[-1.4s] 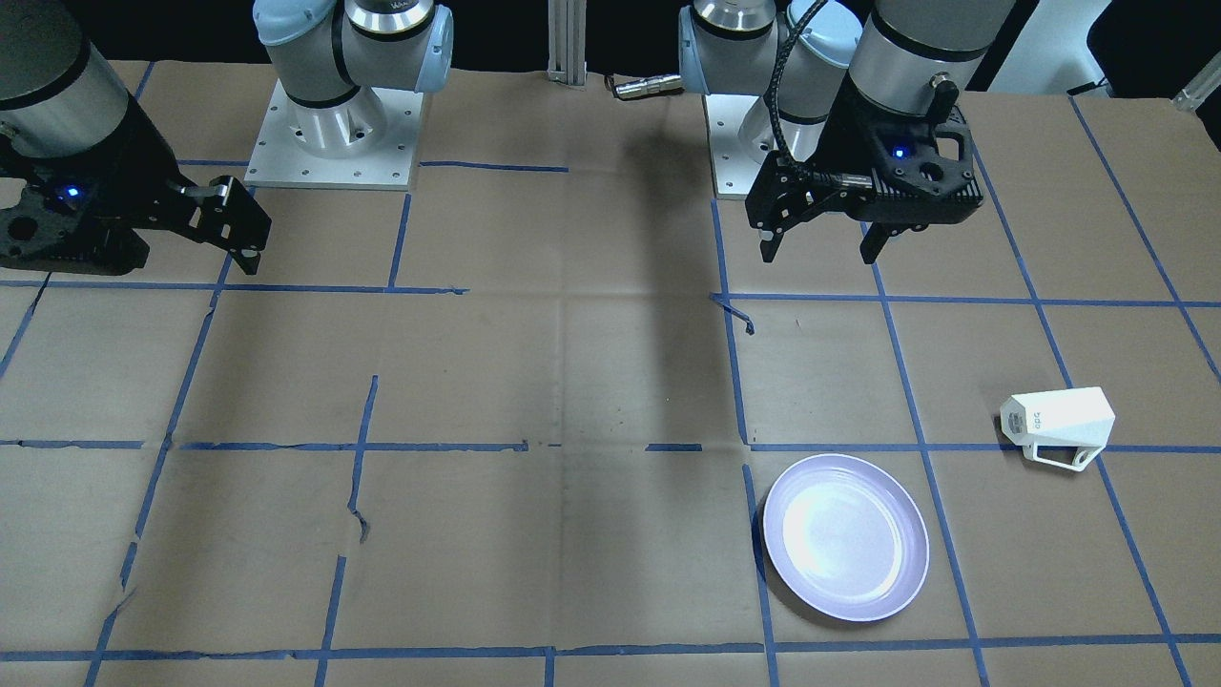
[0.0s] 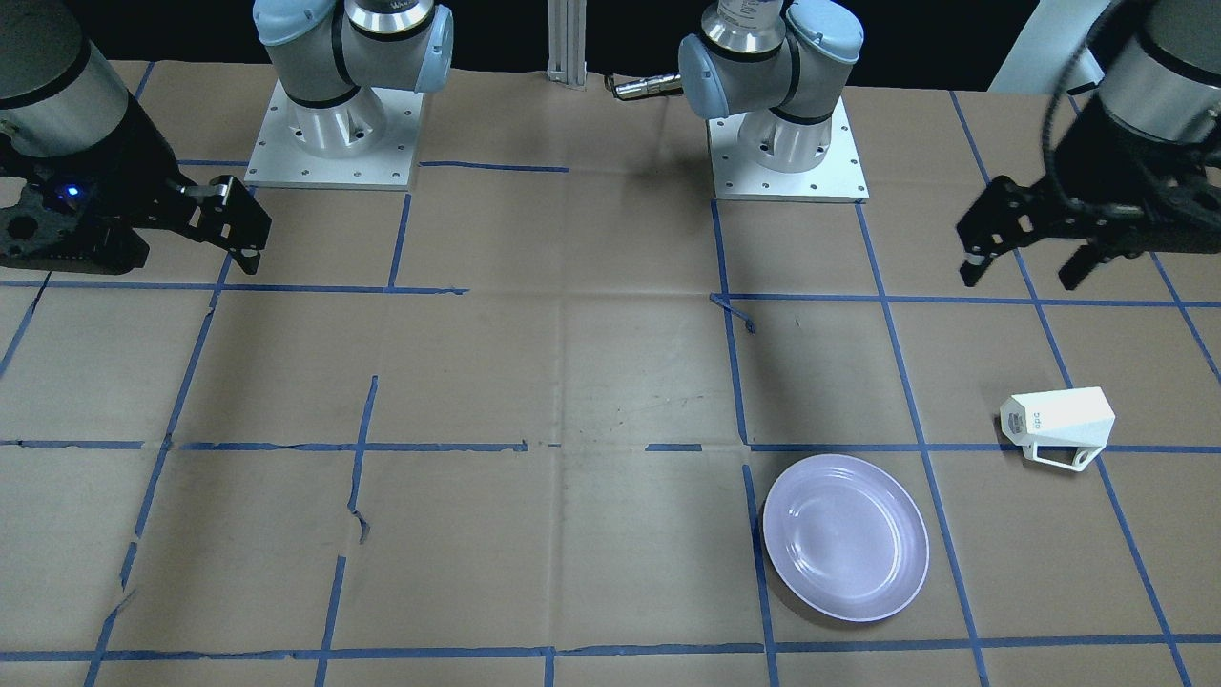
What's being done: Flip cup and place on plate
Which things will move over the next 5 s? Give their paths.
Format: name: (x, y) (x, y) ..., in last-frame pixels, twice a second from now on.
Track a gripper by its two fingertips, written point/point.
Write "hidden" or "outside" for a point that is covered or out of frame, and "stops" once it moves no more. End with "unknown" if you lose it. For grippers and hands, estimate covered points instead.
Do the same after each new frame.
white faceted cup with handle: (1057, 422) (1057, 422) (1057, 422) (1057, 422) (1057, 422) (1057, 422) (1057, 422) (1057, 423) (1059, 429) (1084, 406) (1113, 380)
robot's left gripper: (1096, 290)/(1005, 285) outside/(1210, 310) outside outside (1195, 387)/(1176, 367) (1126, 417)/(1122, 389) (1084, 420)/(1087, 387) (1084, 428)/(1089, 394) (1083, 428)/(1088, 413) (1099, 410)/(1099, 409) (1153, 369)/(1154, 368)

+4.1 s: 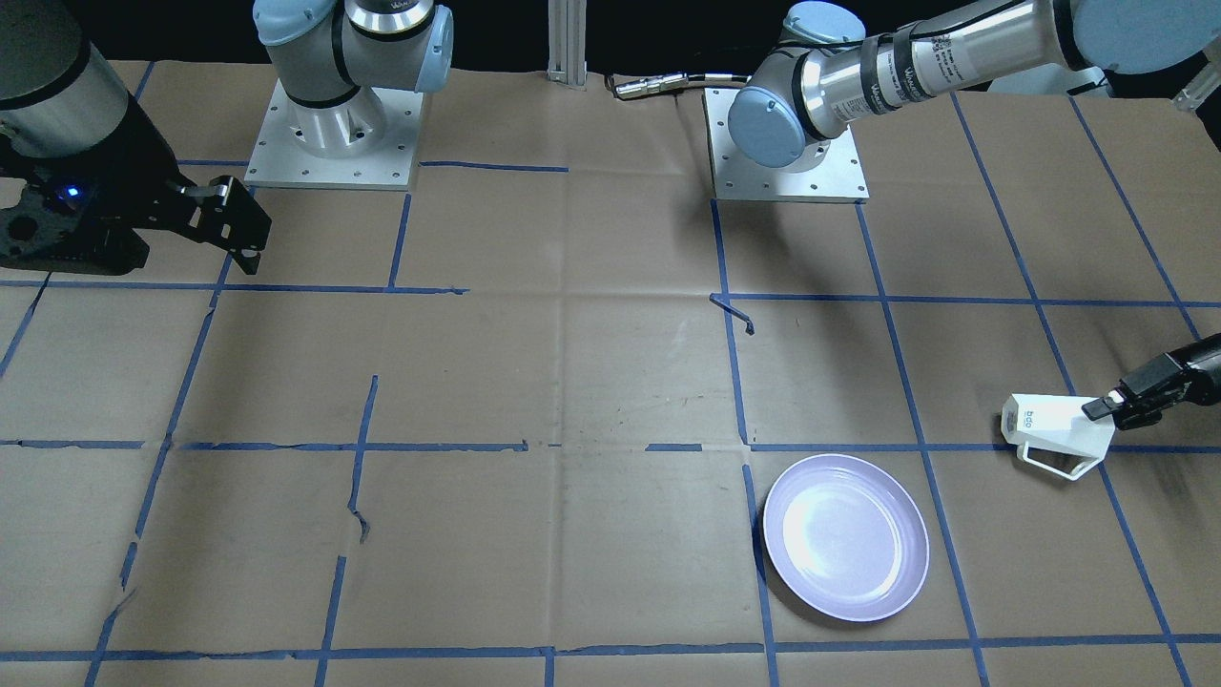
white faceted cup with handle: (1059, 429) (1087, 403) (1116, 377) (1111, 386) (1059, 429) (986, 477) (920, 507) (878, 505) (865, 505) (855, 504) (855, 504)
robot's left gripper: (1083, 426)/(1087, 414) (1104, 407)/(1105, 405) (1158, 365)/(1160, 363) (1144, 375)/(1143, 374) (1049, 440)/(1046, 440) (924, 489)/(920, 489) (867, 497)/(864, 497) (838, 506)/(835, 507) (847, 516)/(829, 517) (910, 475)/(827, 479) (903, 386)/(815, 390)

